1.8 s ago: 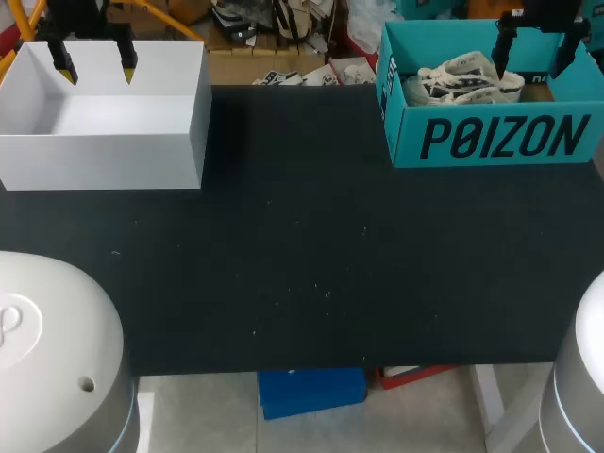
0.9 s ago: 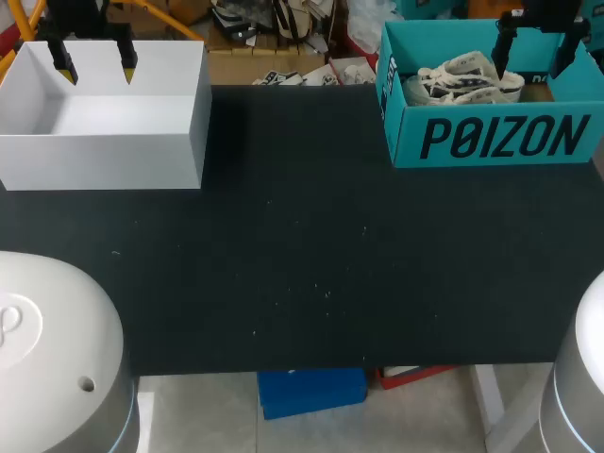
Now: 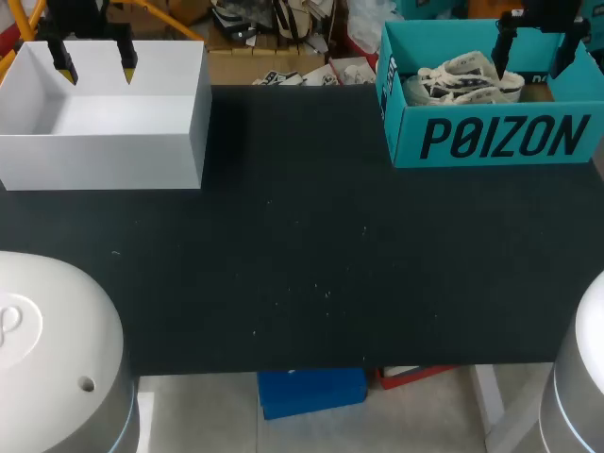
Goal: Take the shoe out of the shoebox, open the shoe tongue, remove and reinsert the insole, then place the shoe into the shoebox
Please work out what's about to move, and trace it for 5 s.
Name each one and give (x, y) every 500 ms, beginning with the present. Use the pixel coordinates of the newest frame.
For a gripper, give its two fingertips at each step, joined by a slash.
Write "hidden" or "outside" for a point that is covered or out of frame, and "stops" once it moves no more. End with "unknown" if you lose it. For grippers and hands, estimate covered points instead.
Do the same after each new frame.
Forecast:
black and white canvas sneaker: (467, 115) (467, 115) (467, 115) (467, 115) (467, 115) (467, 115) (467, 115) (467, 115) (469, 114) (470, 113) (478, 86)
robot's right gripper: (501, 77)/(549, 77) (504, 74)/(546, 61) (503, 83)/(528, 57) (516, 86)/(517, 56) (496, 74)/(495, 56) (495, 82)/(492, 67) (486, 95)/(483, 82) (479, 110)/(476, 100) (471, 120)/(470, 114) (475, 106)/(475, 106) (486, 76)/(486, 76)

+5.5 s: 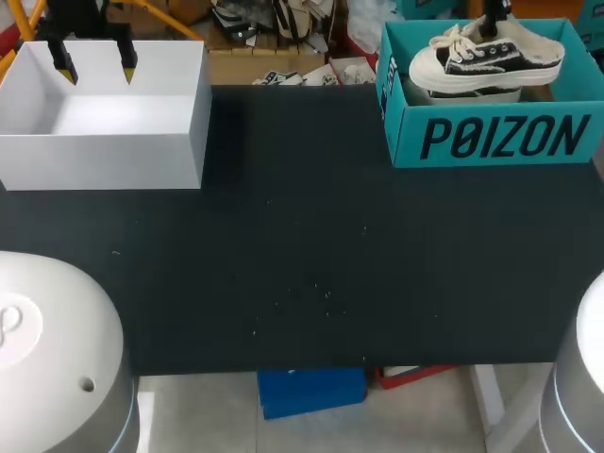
black and white canvas sneaker: (487, 59) (454, 53) (385, 111) (334, 167) (302, 211) (288, 237) (288, 242) stops
robot's right gripper: (481, 47)/(481, 46) (449, 41)/(449, 40) (382, 99)/(382, 99) (328, 152)/(328, 151) (294, 198)/(294, 197) (287, 224)/(287, 224) (281, 215)/(280, 190) (292, 204)/(279, 168) (300, 206)/(287, 170) (315, 222)/(304, 185) (330, 235)/(321, 197)

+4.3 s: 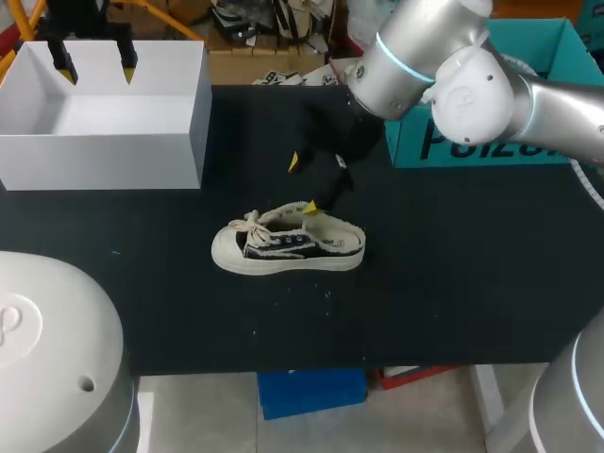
robot's right gripper: (305, 214)/(293, 178) (329, 234)/(319, 196) (330, 235)/(320, 196) (331, 235)/(321, 196) (330, 235)/(322, 196) (341, 243)/(337, 206) (344, 258)/(343, 220) (343, 265)/(342, 229) (336, 268)/(336, 232) (333, 270)/(333, 235) (332, 269)/(332, 237)

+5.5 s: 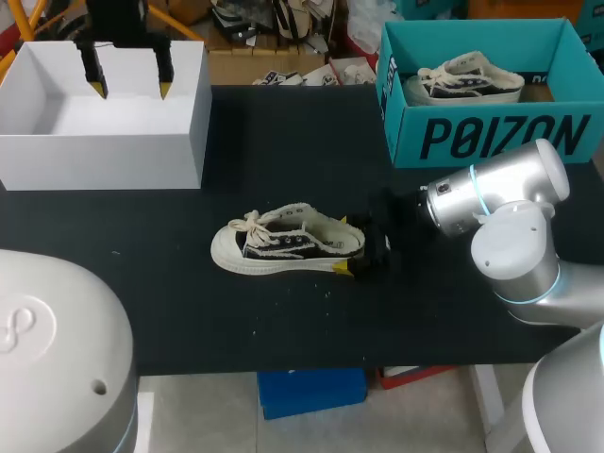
robot's left gripper: (107, 94)/(159, 96) (124, 115)/(177, 120) (161, 140)/(213, 145) (203, 173)/(255, 179) (224, 182)/(275, 189) (241, 190)/(292, 199) (260, 211)/(308, 223) (272, 216)/(317, 232) (272, 223)/(314, 241) (276, 230)/(299, 242) (287, 234)/(288, 235)

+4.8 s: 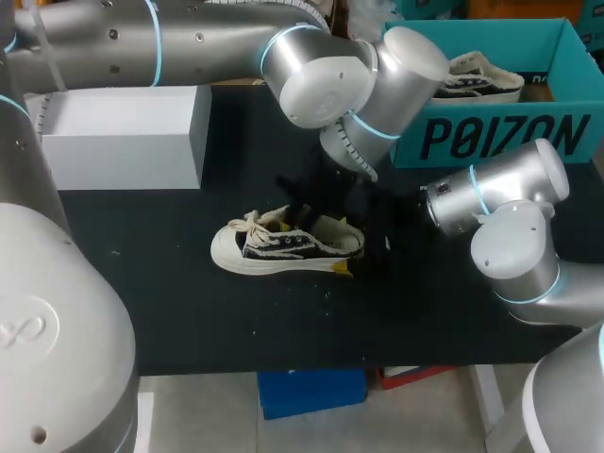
robot's left gripper: (284, 233)/(289, 236) (287, 225)/(288, 225) (272, 209)/(273, 209) (252, 214)/(253, 214) (235, 222)/(236, 222) (227, 228)/(228, 228) (224, 232)/(225, 232) (213, 217)/(242, 222) (237, 190)/(264, 207) (274, 194)/(275, 194) (280, 193)/(280, 193)

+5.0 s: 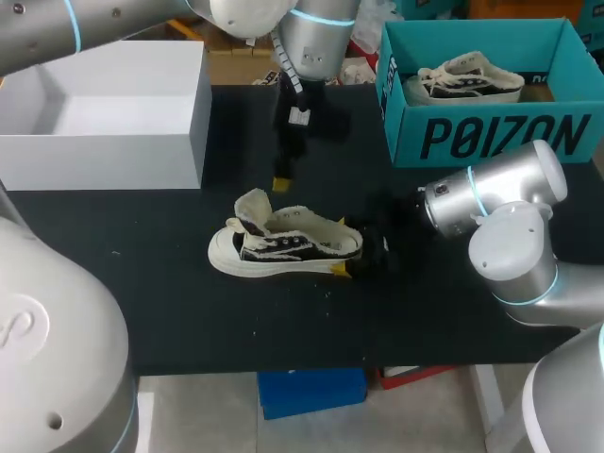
robot's left gripper: (280, 193)/(280, 193) (277, 190)/(277, 190) (288, 192)/(288, 192) (289, 211)/(289, 211) (291, 213)/(291, 213) (298, 226)/(298, 226) (304, 238)/(304, 238) (303, 252)/(303, 252) (303, 262)/(303, 262) (305, 266)/(305, 266) (303, 259)/(303, 268)

